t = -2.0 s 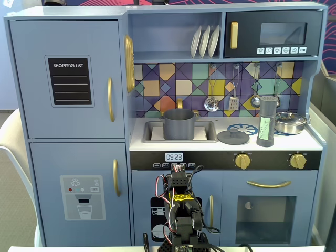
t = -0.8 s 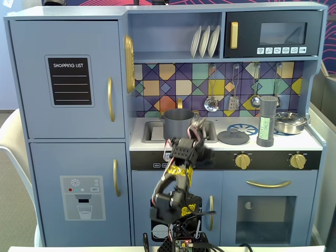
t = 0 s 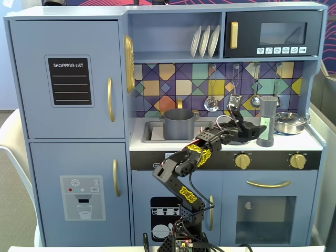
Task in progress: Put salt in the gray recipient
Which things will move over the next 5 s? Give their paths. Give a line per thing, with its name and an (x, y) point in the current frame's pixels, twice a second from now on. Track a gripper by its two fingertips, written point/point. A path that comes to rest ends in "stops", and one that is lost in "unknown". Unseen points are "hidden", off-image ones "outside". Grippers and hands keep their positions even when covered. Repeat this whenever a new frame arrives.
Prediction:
gray salt shaker with green label: (267, 121) (267, 121) (267, 121) (267, 121) (238, 102) (195, 92) (172, 89) (165, 87) (162, 87) (170, 88) (187, 92)
black robot gripper: (266, 127)/(242, 121) (275, 123)/(252, 119) (279, 120)/(259, 116) (282, 117)/(262, 114) (250, 105)/(233, 96) (198, 99)/(195, 84) (168, 95)/(177, 82) (160, 93)/(171, 81) (158, 93)/(168, 80) (167, 95)/(174, 81) (188, 99)/(188, 84)

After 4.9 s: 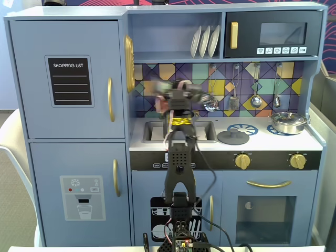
gray salt shaker with green label: (177, 89) (226, 104) (265, 116) (264, 120) stops
black robot gripper: (177, 97)/(180, 81) (233, 104)/(224, 97) (277, 111)/(259, 109) (277, 114)/(258, 113) (279, 115)/(259, 114) (278, 116)/(258, 114) (278, 118)/(257, 115) (268, 122)/(247, 119) (217, 136)/(198, 135) (188, 160)/(178, 160) (182, 176)/(178, 176)

